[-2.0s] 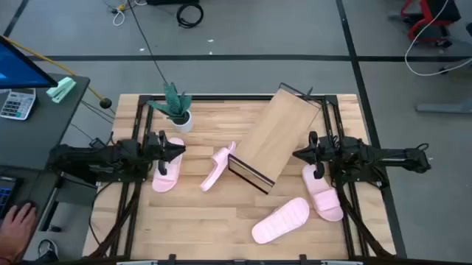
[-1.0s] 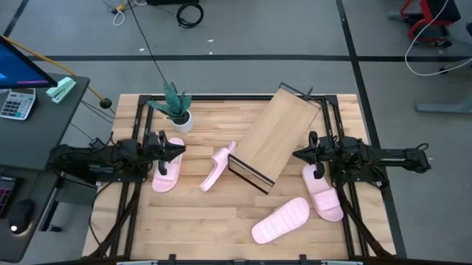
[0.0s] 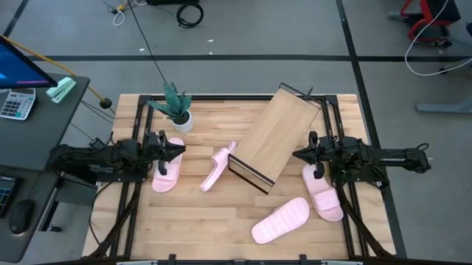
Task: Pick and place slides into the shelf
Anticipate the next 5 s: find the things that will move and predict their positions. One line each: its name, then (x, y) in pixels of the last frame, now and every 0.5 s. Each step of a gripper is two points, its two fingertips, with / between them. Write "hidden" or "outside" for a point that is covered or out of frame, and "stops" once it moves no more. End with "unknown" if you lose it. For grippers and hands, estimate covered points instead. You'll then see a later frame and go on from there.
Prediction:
robot's left gripper: (186, 148)/(186, 150) (186, 148)/(186, 150) (186, 148)/(186, 150) (186, 148)/(186, 150) (186, 148)/(186, 150) (186, 148)/(186, 150) (186, 148)/(186, 150) (186, 148)/(186, 150) (184, 142)/(185, 145) (183, 131)/(183, 133) (202, 119)/(202, 122)
robot's right gripper: (292, 154)/(292, 153) (292, 154)/(292, 153) (292, 154)/(292, 153) (292, 154)/(292, 153) (292, 154)/(292, 153) (292, 154)/(292, 153) (292, 154)/(292, 153) (292, 154)/(292, 153) (292, 153)/(292, 152) (297, 142)/(297, 141) (302, 126)/(302, 125)

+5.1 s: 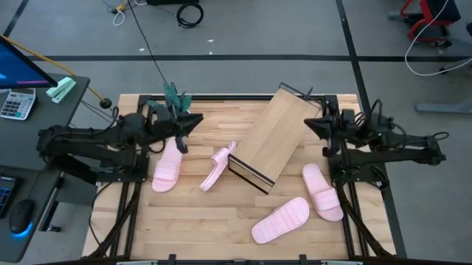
robot's left gripper: (204, 115)/(205, 118) (210, 113)/(210, 115) (211, 121)/(212, 124) (210, 129)/(211, 133) (201, 137)/(205, 144) stops
robot's right gripper: (303, 120)/(303, 119) (294, 112)/(294, 111) (293, 120)/(293, 119) (291, 122)/(291, 121) (288, 124)/(288, 123) (303, 144)/(305, 141) (304, 147)/(306, 143) (322, 163)/(324, 157) (318, 180)/(319, 175) (325, 192)/(325, 187) (327, 194)/(327, 189)

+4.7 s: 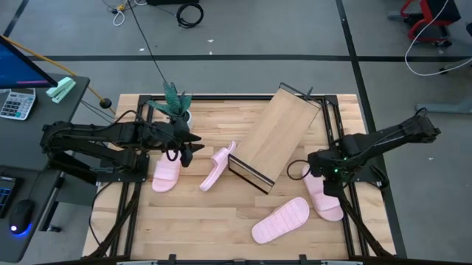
pink slide sandal: (322, 193) (322, 193) (322, 193) (322, 193) (323, 195) (325, 195) (329, 189) (316, 169) (296, 152) (282, 144) (281, 150)
robot's right gripper: (326, 192)/(326, 187) (328, 195)/(327, 190) (323, 193)/(323, 187) (321, 192)/(321, 187) (324, 199)/(324, 189) (322, 206)/(322, 199) (328, 201)/(328, 201) (314, 188)/(314, 187) (293, 159)/(293, 159) (289, 161)/(289, 160) (291, 171)/(290, 170)

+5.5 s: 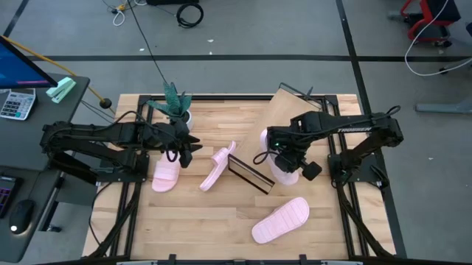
pink slide sandal: (280, 157) (281, 163) (278, 160) (277, 159) (274, 158) (272, 157) (270, 156) (267, 157) (264, 157) (260, 159) (259, 160)
robot's right gripper: (287, 171)/(287, 171) (289, 177)/(289, 176) (285, 175)/(284, 174) (283, 174)/(282, 173) (278, 171)/(274, 168) (277, 173)/(272, 169) (275, 168)/(267, 161) (274, 166)/(264, 158) (271, 166)/(262, 159) (273, 168)/(263, 161) (262, 154)/(255, 145)

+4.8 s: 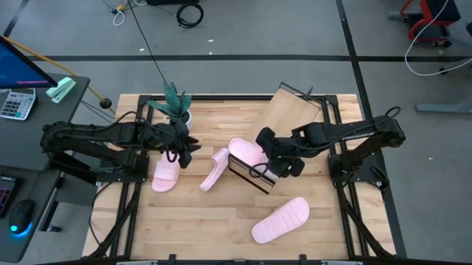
robot's right gripper: (271, 160)/(263, 151) (252, 151)/(248, 143) (253, 151)/(253, 151) (261, 158)/(261, 158) (263, 160)/(263, 160) (265, 162)/(265, 162) (272, 156)/(271, 154) (301, 185)/(301, 182) (310, 210)/(311, 208) (315, 211)/(315, 209) (314, 211)/(315, 209)

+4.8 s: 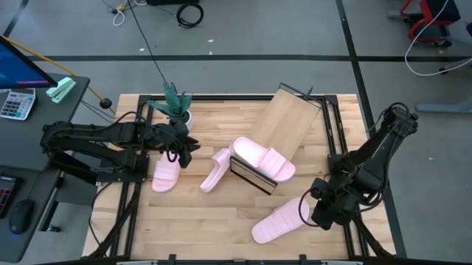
robot's left gripper: (199, 142)/(201, 147) (198, 146)/(201, 150) (198, 151)/(200, 155) (185, 161)/(186, 165) (170, 157)/(171, 161) (165, 165)/(165, 173) (162, 167)/(163, 174) (159, 166)/(160, 172) (163, 166)/(165, 172) (169, 161)/(170, 169) (170, 143)/(176, 149)
robot's right gripper: (315, 211)/(315, 209) (313, 211)/(314, 209) (310, 208)/(311, 207) (303, 205)/(304, 203) (297, 200)/(298, 199) stops

